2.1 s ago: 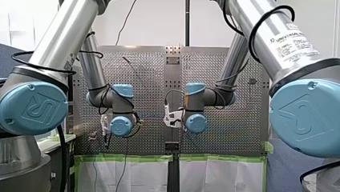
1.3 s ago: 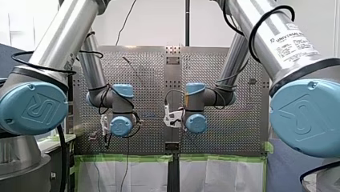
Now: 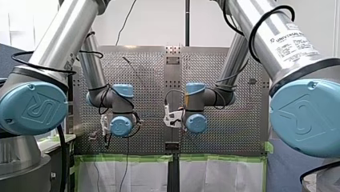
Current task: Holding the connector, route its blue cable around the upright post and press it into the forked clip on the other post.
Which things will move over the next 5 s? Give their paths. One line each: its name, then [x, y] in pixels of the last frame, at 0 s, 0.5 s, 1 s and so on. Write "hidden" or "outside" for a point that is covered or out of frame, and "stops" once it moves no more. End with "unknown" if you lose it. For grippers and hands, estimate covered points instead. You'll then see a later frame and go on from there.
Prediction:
blue cable with connector: [127, 146] [127, 146] [127, 146] [127, 146] [127, 146] [128, 147] [128, 149] [129, 150] [130, 148] [134, 144] [139, 132]
robot's left gripper: [134, 117] [134, 117] [134, 117] [134, 117] [134, 117] [134, 117] [136, 121] [136, 121] [136, 121] [144, 116] [147, 98]
robot's right gripper: [182, 113] [182, 113] [182, 113] [182, 113] [182, 113] [182, 113] [176, 121] [176, 122] [176, 122] [175, 116] [181, 96]

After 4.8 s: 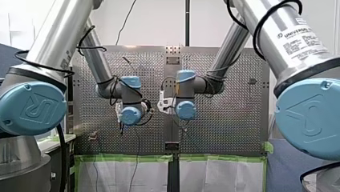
blue cable with connector: [138, 137] [139, 125] [130, 112] [125, 103] [116, 96] [107, 93] [102, 92] [98, 91] [101, 92] [104, 93] [106, 94]
robot's left gripper: [147, 105] [144, 89] [132, 80] [125, 70] [117, 50] [109, 44] [103, 44] [106, 53] [108, 59] [113, 69] [116, 73]
robot's right gripper: [178, 103] [180, 87] [175, 65] [168, 50] [162, 47] [159, 46] [159, 46] [162, 40] [162, 48] [163, 56] [166, 73]

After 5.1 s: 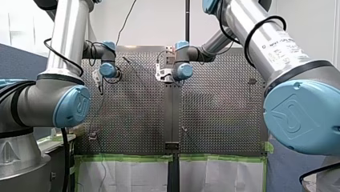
blue cable with connector: [106, 95] [107, 95] [109, 95] [113, 97] [118, 99] [123, 101] [127, 103] [130, 104] [133, 104] [137, 105] [139, 107]
robot's right gripper: [166, 78] [167, 86] [167, 87] [169, 93] [178, 100] [190, 107] [198, 114] [203, 121] [214, 140] [223, 147] [224, 153]

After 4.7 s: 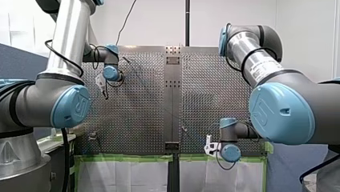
blue cable with connector: [138, 106] [140, 108] [141, 111] [142, 114] [141, 112] [140, 111] [140, 109] [139, 107] stops
robot's left gripper: [119, 77] [119, 77] [119, 77] [119, 77] [120, 77] [121, 78] [123, 79] [126, 88] [127, 90] [121, 90] [120, 71]
robot's right gripper: [224, 149] [224, 158] [224, 170] [224, 181] [221, 168] [221, 158] [220, 147] [219, 132] [218, 129] stops

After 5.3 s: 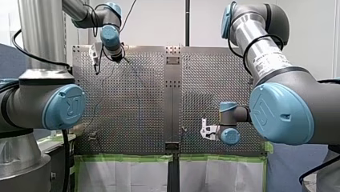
robot's left gripper: [117, 59] [118, 43] [120, 49] [117, 41] [117, 39] [120, 40] [118, 47] [117, 49] [116, 50] [116, 49] [123, 51]

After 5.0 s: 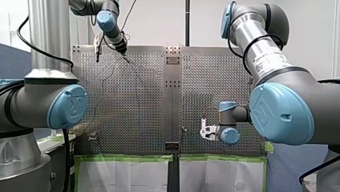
robot's left gripper: [123, 51] [129, 60] [134, 63] [141, 69] [139, 64] [137, 60] [138, 64] [135, 61] [133, 62] [135, 67] [133, 67]

